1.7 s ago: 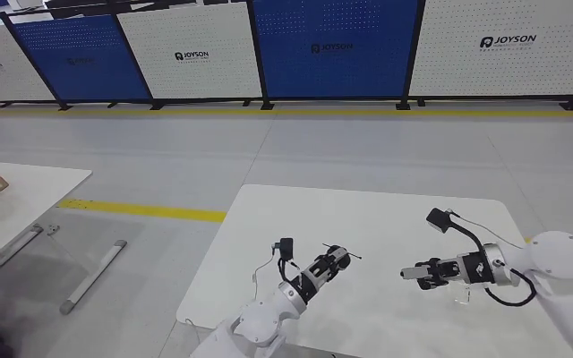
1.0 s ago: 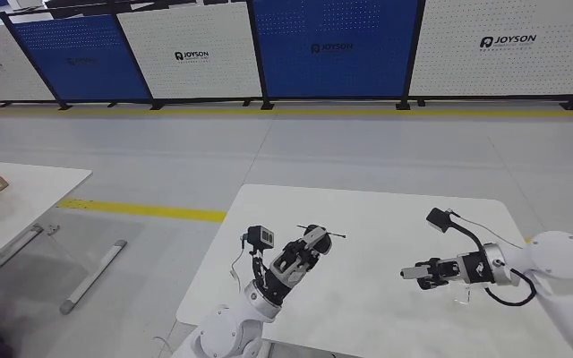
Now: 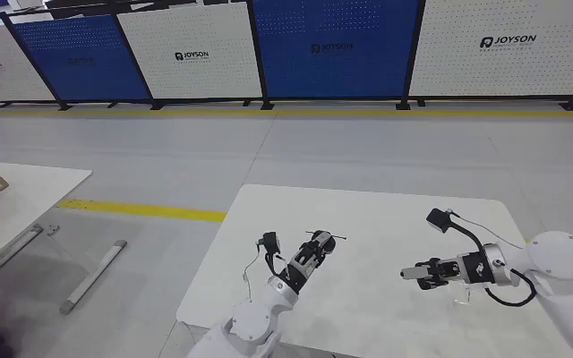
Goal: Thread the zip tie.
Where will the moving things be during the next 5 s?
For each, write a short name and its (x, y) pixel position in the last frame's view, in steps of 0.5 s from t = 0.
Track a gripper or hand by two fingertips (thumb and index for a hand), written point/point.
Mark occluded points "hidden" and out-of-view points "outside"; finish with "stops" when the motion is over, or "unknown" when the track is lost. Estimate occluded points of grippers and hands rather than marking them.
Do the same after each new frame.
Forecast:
black zip tie: (326, 234) (330, 243) (335, 251) (330, 252) (323, 239) (340, 260) stops
robot's left gripper: (329, 231)/(329, 231) (324, 229)/(324, 229) (338, 247)/(338, 247) (333, 243)/(333, 242) (326, 235)/(326, 235) (344, 257)/(344, 257) stops
robot's right gripper: (402, 274)/(415, 278) (402, 274)/(415, 278) (402, 274)/(415, 278) (402, 274)/(415, 278) (402, 274)/(415, 278) (402, 274)/(415, 278) (409, 273)/(427, 270) (432, 266)/(460, 268) (435, 254)/(476, 270) (438, 255)/(485, 276) (440, 259)/(494, 273)

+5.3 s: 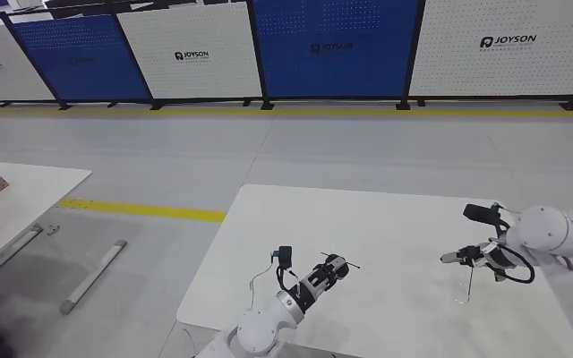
black zip tie: (470, 284) (470, 284) (470, 284) (470, 284) (470, 284) (470, 284) (470, 283) (470, 282) (470, 274) (469, 267) (460, 252)
robot's right gripper: (440, 259)/(494, 273) (434, 270)/(485, 279) (442, 268)/(495, 281) (454, 276)/(489, 286) (455, 278)/(489, 289) (459, 280)/(485, 289) (459, 281)/(480, 287) (467, 283)/(471, 284) (468, 278)/(469, 278) (464, 264)/(464, 265) (458, 252)/(458, 252)

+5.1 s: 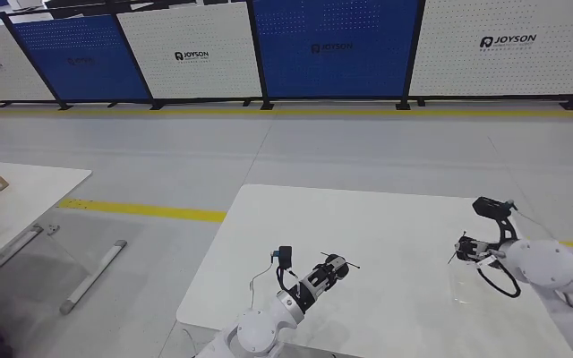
black zip tie: (340, 260) (340, 260) (340, 260) (340, 260) (338, 258) (344, 260) (364, 274) stops
black zip tie: (457, 247) (436, 266) (424, 256) (413, 268) (413, 266) (409, 262) (409, 262) (416, 267) (409, 276) (417, 288) (416, 288)
robot's left gripper: (344, 257)/(344, 257) (344, 257)/(344, 257) (344, 257)/(344, 257) (344, 257)/(344, 257) (342, 255)/(342, 255) (348, 257)/(348, 257) (369, 272)/(369, 272) stops
robot's right gripper: (454, 247)/(455, 247) (433, 264)/(434, 264) (421, 253)/(421, 253) (410, 266)/(410, 266) (409, 263)/(410, 263) (406, 259)/(406, 259) (406, 259)/(406, 259) (413, 263)/(414, 263) (405, 274)/(406, 274) (424, 280)/(424, 280) (417, 285)/(417, 285)

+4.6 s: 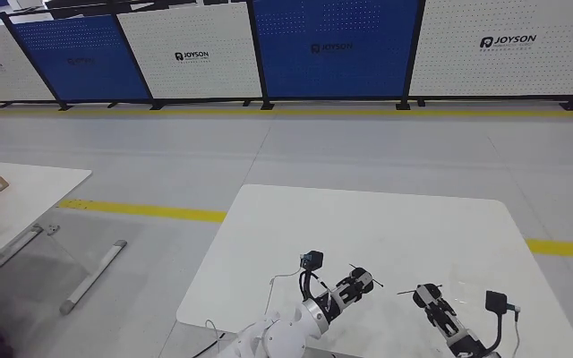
black zip tie: (420, 290) (415, 288) (413, 284) (416, 280) (412, 278) (410, 275) (410, 273) (403, 271) (401, 274) (407, 275) (407, 276)
robot's right gripper: (417, 285)/(417, 285) (416, 283)/(417, 283) (411, 280)/(411, 281) (413, 275)/(413, 276) (413, 275)/(414, 275) (401, 270)/(401, 270) (407, 270)/(407, 270) (402, 268)/(402, 268) (395, 271)/(395, 271) (415, 272)/(415, 272) (408, 271)/(408, 271)

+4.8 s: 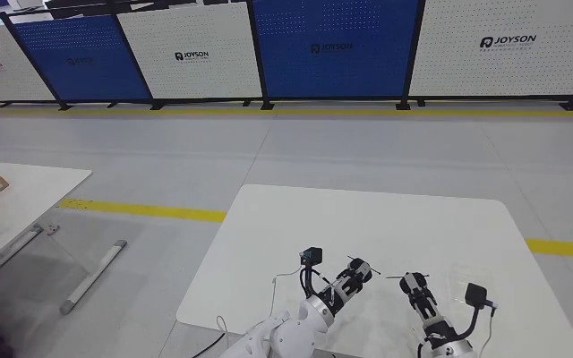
black zip tie: (407, 277) (406, 275) (404, 273) (401, 273) stops
robot's right gripper: (405, 273)/(406, 273) (403, 269)/(403, 270) (402, 269)/(402, 269) (400, 268)/(400, 268) (396, 269)/(396, 269) stops

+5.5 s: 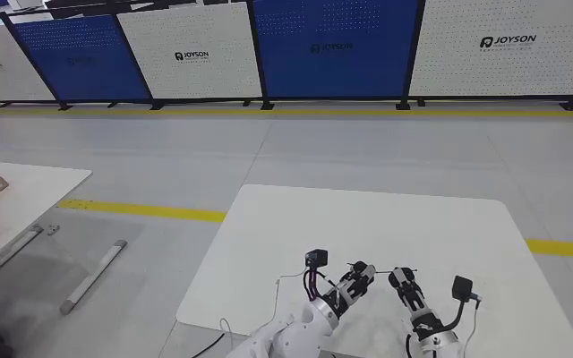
black zip tie: (396, 271) (395, 271) (394, 271) (390, 270) (388, 271) (389, 272) (389, 270) (384, 266) stops
robot's right gripper: (394, 267)/(394, 268) (395, 267)/(395, 267) (392, 268)/(392, 268) (390, 267)/(391, 268) (393, 264)/(396, 270) (393, 267)/(393, 267) (392, 264)/(397, 272) (398, 265)/(404, 276) (397, 266)/(405, 281) (398, 269)/(398, 269) (397, 268)/(397, 268)

